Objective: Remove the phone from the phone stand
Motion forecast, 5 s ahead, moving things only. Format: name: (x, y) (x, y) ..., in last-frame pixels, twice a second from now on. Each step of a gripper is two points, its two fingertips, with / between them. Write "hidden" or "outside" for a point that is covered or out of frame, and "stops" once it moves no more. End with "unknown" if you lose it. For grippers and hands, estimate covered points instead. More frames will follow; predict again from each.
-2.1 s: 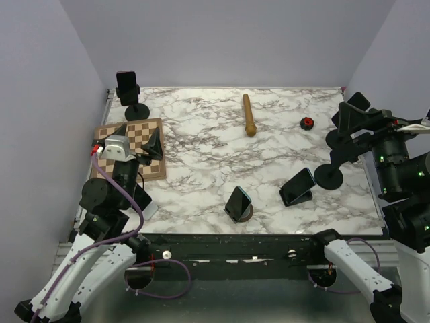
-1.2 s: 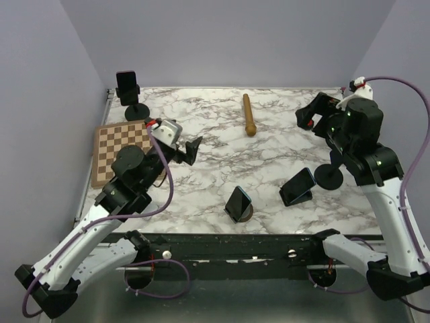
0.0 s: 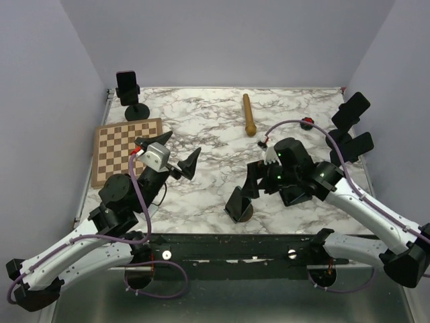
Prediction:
black phone with teal edge: (238, 204) (238, 204) (238, 204) (237, 202) (242, 180) (249, 166) (248, 178) (247, 184) (247, 192) (246, 181) (244, 160)
robot's left gripper: (174, 132)/(200, 147) (172, 132)/(199, 146) (175, 132)/(201, 146) (175, 132)/(201, 146) (186, 130)/(211, 147) (224, 145)/(236, 167) (241, 168)/(241, 186) (243, 182)/(242, 188) (244, 196)/(243, 200) (244, 188)/(244, 189) (237, 167)/(237, 167)
robot's right gripper: (241, 193)/(257, 187) (240, 199)/(252, 195) (240, 201)/(247, 198) (243, 199)/(245, 198) (247, 180)/(249, 179) (257, 164)/(260, 163) (261, 177)/(262, 175) (260, 179)/(262, 178) (262, 185)/(263, 183) (256, 187)/(268, 172) (268, 168)/(290, 161)

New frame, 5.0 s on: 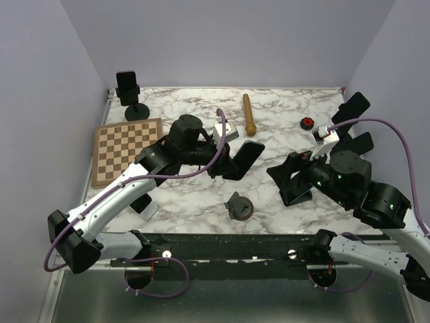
black phone with teal edge: (244, 160) (209, 144) (211, 126) (220, 103) (223, 107) (224, 111) (224, 112) (224, 114) stops
robot's left gripper: (237, 167)/(237, 167) (207, 156)/(208, 156) (215, 130)/(215, 130) (221, 109)/(221, 109) (227, 106)/(227, 106) (225, 111)/(226, 108) (226, 115)/(228, 103) (224, 118)/(226, 100) (222, 126)/(226, 107) (184, 119)/(201, 107) (124, 176)/(143, 159)
robot's right gripper: (268, 168)/(290, 161) (268, 175)/(290, 169) (267, 175)/(287, 170) (272, 174)/(292, 169) (273, 173)/(292, 169) (274, 172)/(293, 168) (275, 170)/(294, 166) (274, 167)/(292, 164) (273, 166)/(289, 162) (259, 168)/(278, 164) (247, 169)/(266, 163)

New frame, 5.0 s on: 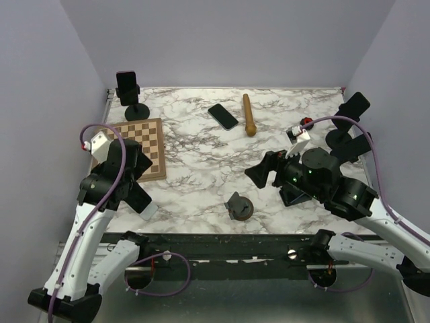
black phone: (135, 194) (137, 194) (139, 193) (139, 193) (139, 194) (138, 195) (134, 190) (156, 168) (197, 142) (211, 120) (211, 128)
robot's left gripper: (123, 177)/(143, 160) (115, 201)/(129, 180) (116, 199)/(131, 178) (121, 199)/(132, 176) (124, 201)/(133, 179) (122, 200)/(129, 181) (118, 195)/(128, 176) (140, 167)/(156, 153) (184, 138)/(197, 127) (200, 122)/(210, 109) (199, 129)/(209, 116)
robot's right gripper: (246, 169)/(266, 163) (250, 169)/(269, 163) (249, 170)/(268, 163) (247, 171)/(266, 164) (248, 171)/(267, 164) (248, 171)/(267, 164) (248, 171)/(267, 164) (248, 171)/(267, 164) (250, 168)/(269, 162) (258, 167)/(277, 163) (259, 166)/(279, 162)

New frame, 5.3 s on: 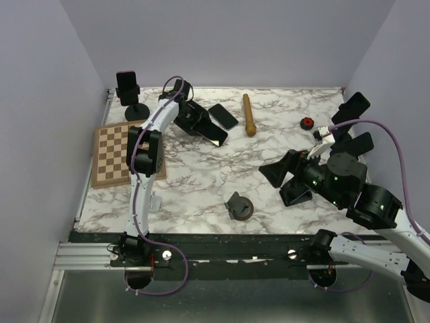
robot's left gripper: (200, 134)/(209, 121) (200, 134)/(210, 118) (194, 122)/(208, 107) (175, 109)/(194, 102) (155, 114)/(178, 112) (160, 114)/(184, 114) (165, 114)/(189, 116) (171, 116)/(194, 117) (175, 116)/(197, 119) stops
robot's right gripper: (260, 166)/(280, 162) (259, 166)/(279, 162) (253, 168)/(274, 165) (248, 179)/(270, 178) (291, 160)/(316, 171) (297, 162)/(322, 169) (296, 167)/(317, 172) (295, 171)/(311, 175) (292, 175)/(310, 181) (297, 179)/(305, 181) (301, 175)/(303, 175)

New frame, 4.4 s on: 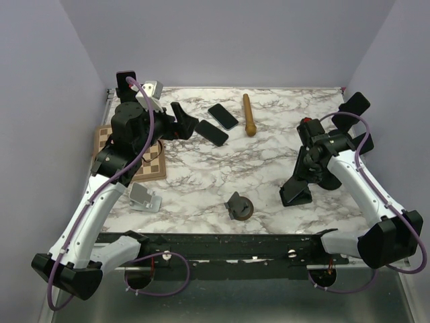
black phone with blue edge: (296, 186) (297, 186) (291, 175) (272, 166) (245, 161) (239, 167) (240, 174) (214, 167) (194, 155) (196, 145) (200, 140)
robot's left gripper: (176, 117)/(197, 119) (177, 118)/(198, 120) (177, 118)/(198, 120) (184, 119)/(204, 122) (216, 131)/(224, 139) (237, 155)/(236, 163) (244, 173)/(243, 175) (229, 155)/(229, 155) (186, 145)/(186, 145) (193, 136)/(193, 136) (195, 139)/(195, 138)
robot's right gripper: (297, 179)/(306, 182) (301, 176)/(303, 176) (298, 167)/(299, 167) (275, 158)/(276, 158) (247, 155)/(248, 155) (249, 160)/(249, 159) (248, 166)/(248, 165) (261, 141)/(280, 140) (262, 148)/(281, 151) (270, 149)/(289, 152) (273, 148)/(291, 151)

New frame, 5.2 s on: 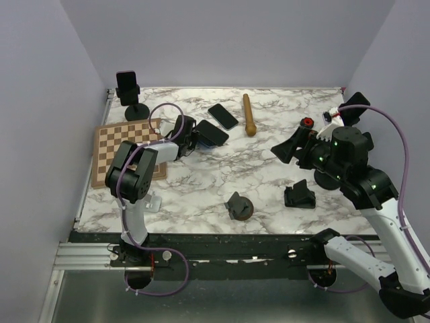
black phone: (352, 149) hidden (352, 149) (352, 149) (352, 149) (352, 149) (352, 149) (345, 146) (325, 139) (270, 144) (246, 151)
black round-base clamp stand: (334, 168) (334, 168) (334, 168) (334, 168) (334, 168) (334, 168) (334, 168) (329, 167) (320, 160) (268, 164) (244, 169)
robot's left gripper: (196, 137)/(197, 134) (197, 139)/(203, 124) (186, 137)/(196, 120) (181, 94)/(196, 88) (170, 117)/(191, 121) (171, 115)/(193, 120) (172, 115)/(194, 120) (175, 116)/(196, 122) (176, 116)/(197, 122) (189, 118)/(206, 125) (214, 130)/(222, 135)
robot's right gripper: (273, 148)/(292, 152) (277, 142)/(296, 147) (281, 133)/(303, 141) (310, 124)/(333, 138) (371, 126)/(389, 146) (370, 132)/(383, 147) (359, 138)/(369, 148) (358, 138)/(362, 142) (339, 130)/(340, 131) (268, 134)/(269, 133) (245, 143)/(246, 142)

